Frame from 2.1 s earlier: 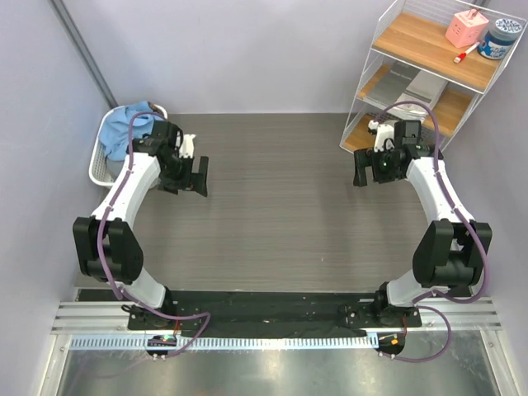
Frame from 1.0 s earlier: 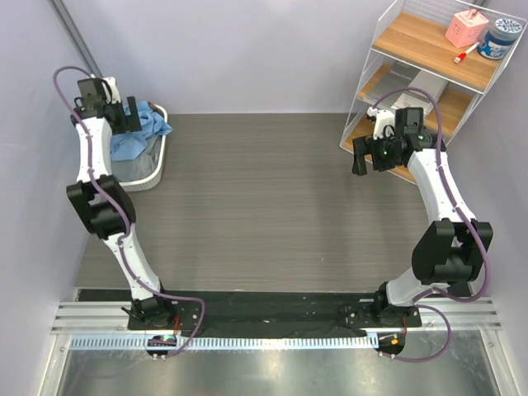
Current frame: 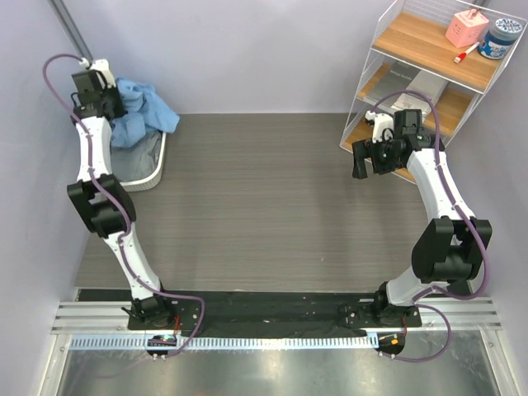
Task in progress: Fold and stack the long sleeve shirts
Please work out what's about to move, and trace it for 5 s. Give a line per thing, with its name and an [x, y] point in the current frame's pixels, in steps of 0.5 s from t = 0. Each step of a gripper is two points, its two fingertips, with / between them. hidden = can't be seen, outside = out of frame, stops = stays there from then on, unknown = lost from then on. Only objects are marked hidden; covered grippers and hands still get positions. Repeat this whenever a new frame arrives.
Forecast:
light blue long sleeve shirt: [139, 112] [162, 76] [278, 156] [295, 172] [296, 172] [288, 174] [279, 177] [279, 175] [281, 167] [259, 182] [243, 185]
robot's left gripper: [122, 108]/[122, 107] [134, 59]/[135, 59] [211, 146]/[227, 158] [229, 184]/[246, 195] [251, 186]/[258, 189] [231, 190]/[231, 190] [228, 193]/[229, 193] [221, 186]/[221, 186] [209, 171]/[209, 171] [198, 167]/[198, 167] [238, 85]/[238, 85]
robot's right gripper: [354, 176]/[379, 169] [353, 173]/[378, 167] [350, 182]/[373, 173] [327, 195]/[347, 183] [326, 179]/[346, 168] [296, 157]/[314, 146] [284, 174]/[297, 167] [296, 163]/[296, 163] [334, 119]/[334, 119] [346, 111]/[346, 111] [301, 149]/[320, 140]

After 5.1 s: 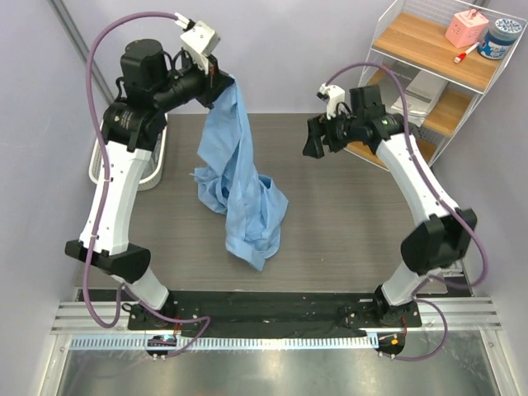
light blue long sleeve shirt: [240, 186] [229, 183] [239, 190] [256, 195] [256, 207] [252, 213] [250, 223] [254, 218] [258, 214] [259, 214] [263, 213]
robot's left gripper: [232, 78]/[233, 78] [178, 127]/[178, 127] [185, 166]/[185, 166] [253, 254]/[252, 257] [202, 169]/[217, 184] [197, 174]/[198, 175] [186, 154]/[187, 154] [214, 97]/[216, 99] [235, 91]/[236, 94] [241, 114]/[241, 117] [240, 116]/[240, 119]
robot's right gripper: [303, 153]/[321, 143] [270, 224]/[282, 206] [284, 226]/[288, 221] [300, 183]/[308, 176] [280, 197]/[291, 183] [293, 233]/[299, 220] [313, 217]/[322, 197] [291, 172]/[306, 154] [282, 147]/[295, 127] [277, 158]/[281, 134] [276, 153]/[276, 152]

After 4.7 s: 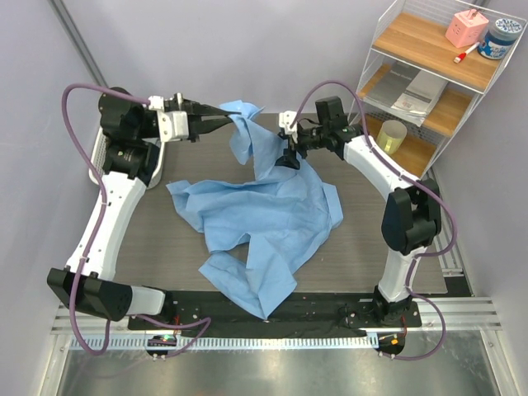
light blue long sleeve shirt: [259, 215] [265, 212] [272, 213] [277, 214] [279, 207] [278, 185] [276, 139] [291, 180] [280, 217] [267, 232] [267, 234]
robot's left gripper: [241, 115]/[241, 117] [236, 105]/[237, 108] [246, 138]/[252, 159] [199, 165]/[203, 176] [203, 172]/[204, 179] [190, 120]/[190, 120] [157, 95]/[157, 95] [109, 130]/[110, 131] [157, 120]/[157, 120] [169, 146]/[184, 154] [193, 200]/[203, 208]
robot's right gripper: [274, 163]/[275, 140] [282, 143]/[282, 142] [310, 136]/[310, 136] [318, 138]/[319, 137] [319, 138]/[319, 137] [342, 97]/[343, 97] [378, 61]/[378, 61] [503, 101]/[504, 101] [368, 73]/[368, 73] [325, 131]/[346, 115] [342, 197]/[351, 191]

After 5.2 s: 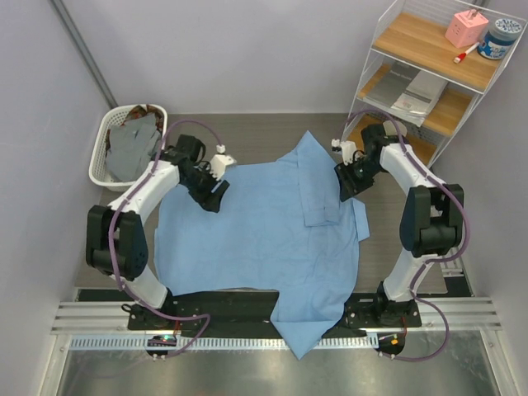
robot's left gripper: [210, 199]/[219, 210] [229, 181]/[241, 195] [230, 178]/[242, 192] [264, 166]/[279, 184] [263, 164]/[271, 172] [220, 165]/[220, 166] [203, 185]/[203, 185] [222, 180]/[222, 180] [227, 187]/[227, 188] [210, 140]/[216, 158] [189, 150]/[193, 159]
robot's right gripper: [341, 200]/[349, 196] [328, 207]/[341, 205] [324, 205]/[324, 205] [286, 167]/[286, 167] [274, 158]/[274, 158] [268, 158]/[277, 157] [318, 174]/[334, 167] [272, 158]/[278, 135] [257, 172]/[255, 150] [272, 140]/[272, 139] [295, 119]/[295, 119]

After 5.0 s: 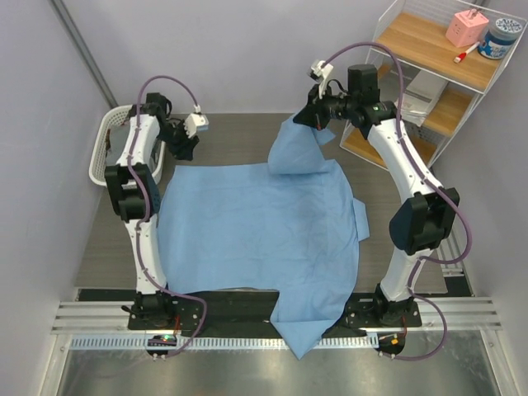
light blue long sleeve shirt: [267, 230] [267, 228] [267, 227] [268, 232] [269, 239] [269, 246] stops
robot's left gripper: [189, 151]/[193, 159] [186, 161]/[188, 168] [187, 167]/[188, 170] [189, 167]/[189, 167] [184, 170]/[184, 171] [184, 214]/[184, 214] [185, 211]/[184, 221] [189, 182]/[196, 207] [214, 190]/[221, 218] [247, 225]/[248, 244] [265, 238]/[270, 248]
robot's right gripper: [295, 119]/[295, 119] [302, 105]/[302, 105] [305, 100]/[305, 100] [308, 98]/[308, 98] [327, 109]/[328, 109] [324, 172]/[325, 172] [310, 204]/[310, 204] [291, 207]/[292, 206] [276, 234]/[276, 233] [311, 267]/[310, 243] [314, 232]/[321, 223]

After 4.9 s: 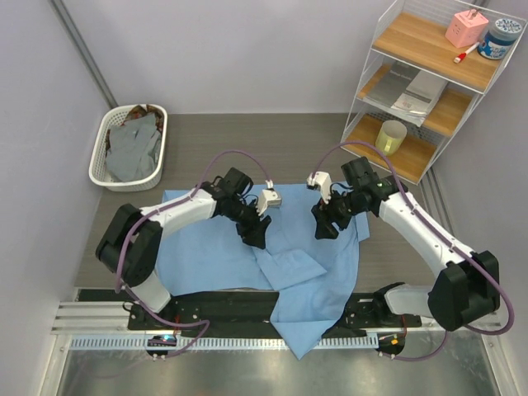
robot's left gripper: [262, 237]/[266, 247] [265, 238]/[271, 247] [271, 243]/[271, 243] [274, 235]/[275, 236] [271, 237]/[271, 237] [259, 220]/[267, 242] [260, 211]/[269, 238] [274, 226]/[274, 227] [277, 243]/[277, 243] [269, 256]/[268, 256] [267, 250]/[267, 250]
robot's right gripper: [316, 237]/[323, 224] [314, 229]/[322, 224] [313, 225]/[321, 222] [299, 225]/[308, 219] [283, 236]/[288, 229] [284, 226]/[284, 226] [283, 228]/[283, 228] [283, 227]/[284, 223] [311, 176]/[317, 173] [324, 196]/[329, 195] [326, 203]/[332, 201]

